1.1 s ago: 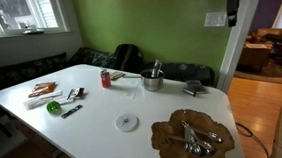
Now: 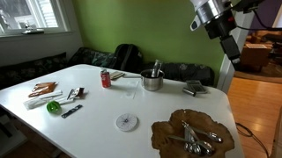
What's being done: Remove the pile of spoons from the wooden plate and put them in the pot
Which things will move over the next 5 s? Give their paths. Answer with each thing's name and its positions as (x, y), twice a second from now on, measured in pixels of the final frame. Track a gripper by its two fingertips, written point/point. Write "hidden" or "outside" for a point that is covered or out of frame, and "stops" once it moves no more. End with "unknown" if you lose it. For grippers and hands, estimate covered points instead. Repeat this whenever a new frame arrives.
bunch of metal measuring spoons: (197, 139) (197, 139) (197, 139) (197, 139) (197, 139) (197, 139) (197, 139) (194, 134) (181, 111) (176, 91) (168, 68)
single metal spoon: (191, 142) (191, 142) (191, 142) (191, 142) (191, 142) (191, 142) (191, 142) (191, 141) (189, 137) stops
gripper: (236, 63)/(240, 70) (242, 69)/(245, 77) (229, 94)/(227, 106) (218, 109)/(216, 123) (198, 108)/(192, 121) (186, 116)/(178, 126) (186, 122)/(184, 125) (184, 122)/(184, 123) (181, 99)/(180, 99) (179, 87)/(178, 87) (175, 51)/(175, 51)

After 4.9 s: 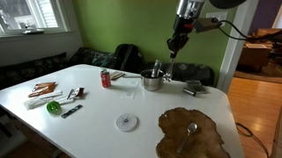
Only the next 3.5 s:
bunch of metal measuring spoons: (169, 69) (165, 66) (159, 63) (150, 65) (147, 67) (146, 71) (147, 74) (146, 75)
gripper: (173, 57)/(173, 58) (176, 51)/(175, 51) (160, 52)/(160, 52) (149, 55)/(148, 55) (147, 55)/(147, 56) (147, 63)/(146, 63) (147, 66)/(147, 66) (147, 59)/(140, 61)

